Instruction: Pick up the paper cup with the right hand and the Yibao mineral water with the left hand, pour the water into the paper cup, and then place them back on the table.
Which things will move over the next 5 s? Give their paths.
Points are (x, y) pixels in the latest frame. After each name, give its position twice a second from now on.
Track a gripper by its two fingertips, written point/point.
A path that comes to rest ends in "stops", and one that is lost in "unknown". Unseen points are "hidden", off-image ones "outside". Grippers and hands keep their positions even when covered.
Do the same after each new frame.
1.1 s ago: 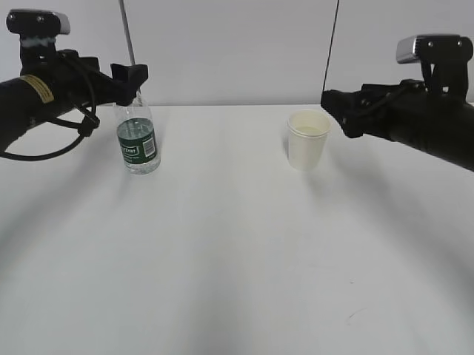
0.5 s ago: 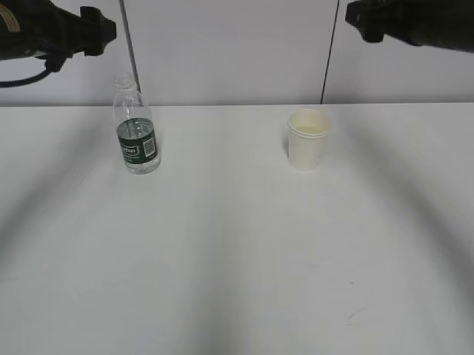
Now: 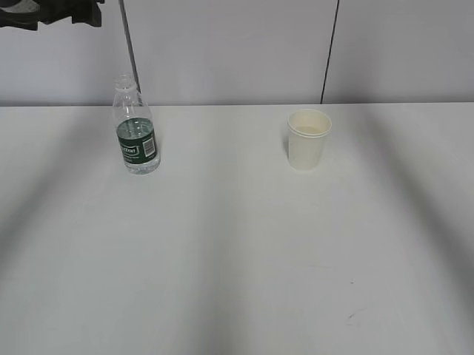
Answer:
robot's left gripper: (47, 18)/(91, 16) (24, 44)/(72, 43) (17, 33)/(66, 32) (24, 42)/(71, 36) outside outside outside stops
robot's right gripper: outside outside (375, 6)/(424, 7) (376, 15)/(425, 15) (445, 72)/outside outside outside stops

